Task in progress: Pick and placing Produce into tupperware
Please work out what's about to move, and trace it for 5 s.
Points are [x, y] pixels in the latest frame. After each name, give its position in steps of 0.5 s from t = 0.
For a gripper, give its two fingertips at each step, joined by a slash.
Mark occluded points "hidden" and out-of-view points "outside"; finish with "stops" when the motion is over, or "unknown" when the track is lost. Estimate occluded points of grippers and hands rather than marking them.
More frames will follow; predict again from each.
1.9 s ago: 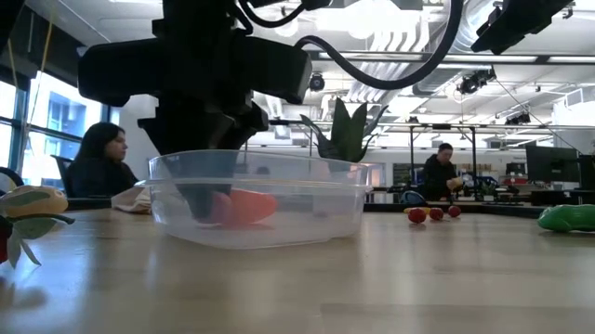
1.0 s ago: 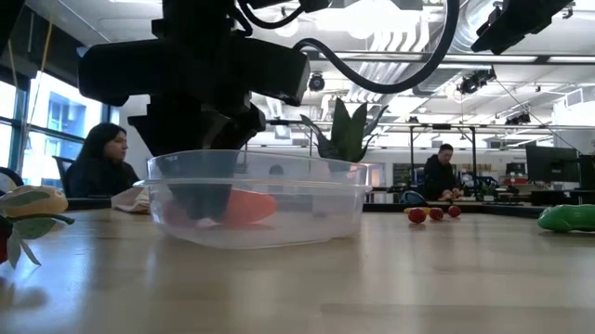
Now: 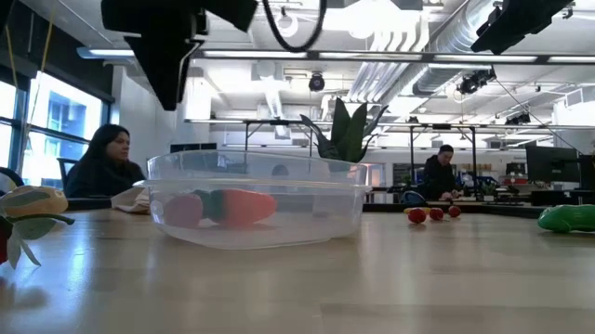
robot's left gripper: [175, 92]/[169, 99] [79, 112]/[85, 108] [39, 135]/[59, 126] [19, 136]/[38, 127] [67, 106]/[78, 98] [71, 132]/[77, 129] [70, 150]/[75, 149] [58, 165]/[54, 168] [53, 181]/[49, 187] [43, 190]/[39, 202] [36, 191]/[33, 201]

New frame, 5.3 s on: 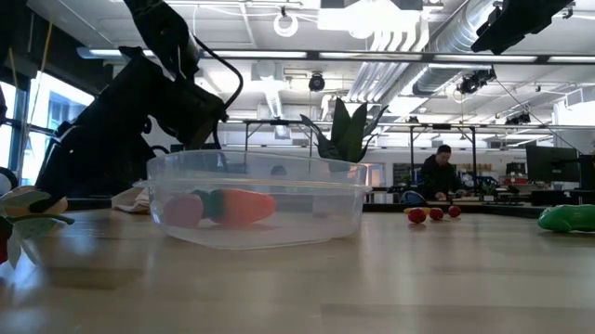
tan potato: [34, 203] [34, 203] [34, 203] [34, 203] [34, 203] [38, 203] [61, 202] [105, 187] [174, 152] [237, 115] [255, 139]
robot's left gripper: [36, 192]/[35, 203] [17, 201]/[15, 215] [30, 206]/[19, 216] [37, 208]/[22, 217] [37, 209]/[25, 217] [38, 210]/[27, 217] [45, 208]/[35, 214] [99, 199]/[94, 204] [176, 164]/[176, 161] [267, 89]/[266, 69] [277, 138]/[271, 126]

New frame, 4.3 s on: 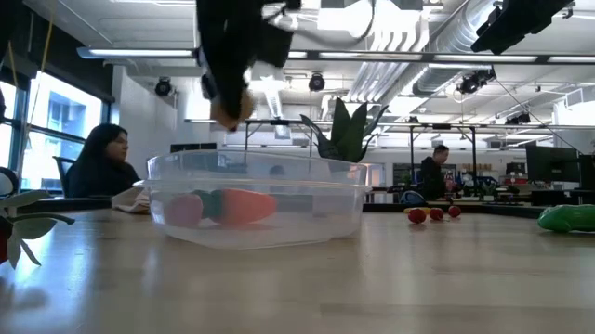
tan potato: [232, 108] [249, 131] [265, 154] [260, 174] [255, 193] [239, 204] [237, 203] [238, 203] [240, 203] [242, 204] [246, 205]
robot's left gripper: [237, 118]/[237, 105] [275, 104]/[271, 87] [268, 187]/[261, 183] [258, 194]/[248, 193] [259, 201]/[247, 201] [259, 208]/[246, 209] [253, 201]/[240, 200] [258, 183]/[247, 180] [261, 169]/[250, 165] [206, 92]/[197, 80] [138, 44]/[111, 32]

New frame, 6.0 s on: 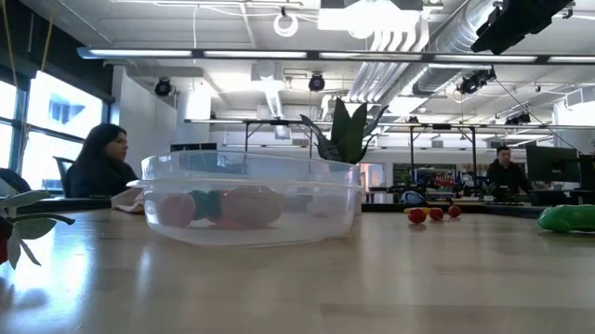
red produce with green leaves: [13, 233] [13, 233] [13, 233] [13, 233] [9, 232] [7, 232] [10, 232] [13, 232] [15, 232] [19, 201] [144, 75]
robot's left gripper: outside [0, 150]/outside [3, 161]/outside outside [4, 243]/outside [27, 237]/outside [18, 242]/outside [16, 242]/outside [17, 241]/outside [24, 237]/outside [171, 49]/[157, 23]

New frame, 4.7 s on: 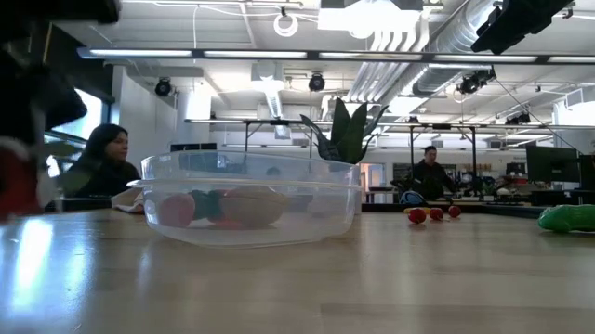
red produce with green leaves: [22, 180] [226, 5] [239, 98] [218, 164] [226, 197] [228, 207] [231, 209] stops
robot's left gripper: [58, 184]/[20, 173] [243, 17]/outside [221, 126]/[221, 121] [224, 177]/[223, 173] [230, 198]/[229, 198] [232, 207]/[230, 207] [231, 207]/[230, 207] [237, 183]/[239, 175] [238, 108]/[240, 101] [230, 29]/[233, 19] outside

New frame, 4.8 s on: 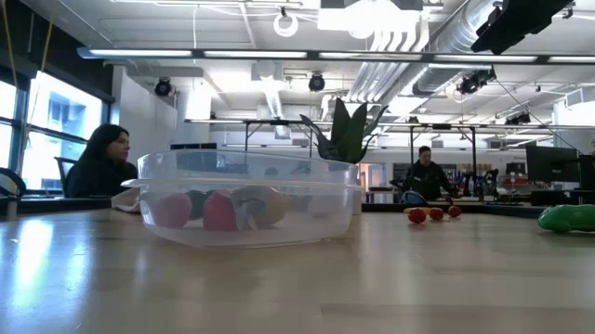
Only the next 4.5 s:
robot's left gripper: outside outside outside outside [147, 2]/outside [144, 14]/[135, 1] [139, 40]/[130, 28] [122, 70]/[112, 61] stops
robot's right gripper: [474, 51]/[474, 51] [474, 51]/[474, 51] [474, 51]/[474, 51] [474, 50]/[474, 50] [475, 50]/[475, 50] [475, 50]/[475, 50] [475, 50]/[475, 50] [475, 50]/[474, 50] [475, 50]/[475, 50] [440, 21]/[439, 23]

